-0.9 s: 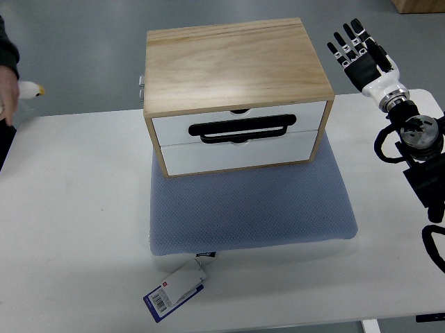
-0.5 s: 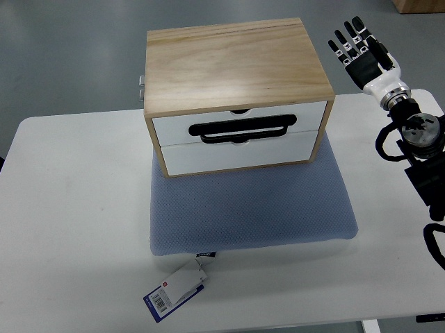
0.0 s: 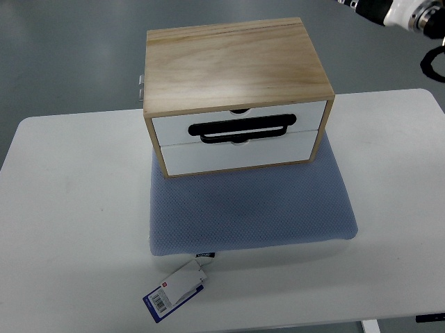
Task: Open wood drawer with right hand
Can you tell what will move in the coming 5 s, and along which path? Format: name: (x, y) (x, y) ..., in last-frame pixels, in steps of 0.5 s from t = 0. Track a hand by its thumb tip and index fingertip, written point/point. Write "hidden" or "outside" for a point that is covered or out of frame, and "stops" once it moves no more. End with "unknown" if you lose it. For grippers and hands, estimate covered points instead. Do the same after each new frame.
white-front wooden drawer with black handle: (240, 123) (240, 123) (240, 123) (240, 123) (240, 123) (240, 123) (240, 123) (240, 125) (241, 133) (242, 141) (241, 148)
right robot hand: outside (272, 33)/(273, 0) (243, 121)/(248, 81) (241, 150)/(238, 112) (248, 159)/(245, 120) (257, 164)/(254, 124) (264, 170)/(261, 133) (267, 177)/(263, 140) (270, 190)/(261, 155) (272, 204)/(260, 171) (272, 219)/(264, 186)

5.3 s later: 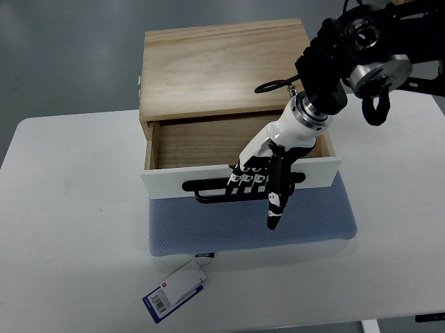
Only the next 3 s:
right robot hand: (271, 228)/(266, 196) (273, 229)/(266, 197) (282, 223)/(275, 191) (282, 202)/(277, 169) (281, 95)/(276, 64) outside (387, 6)/(373, 0)

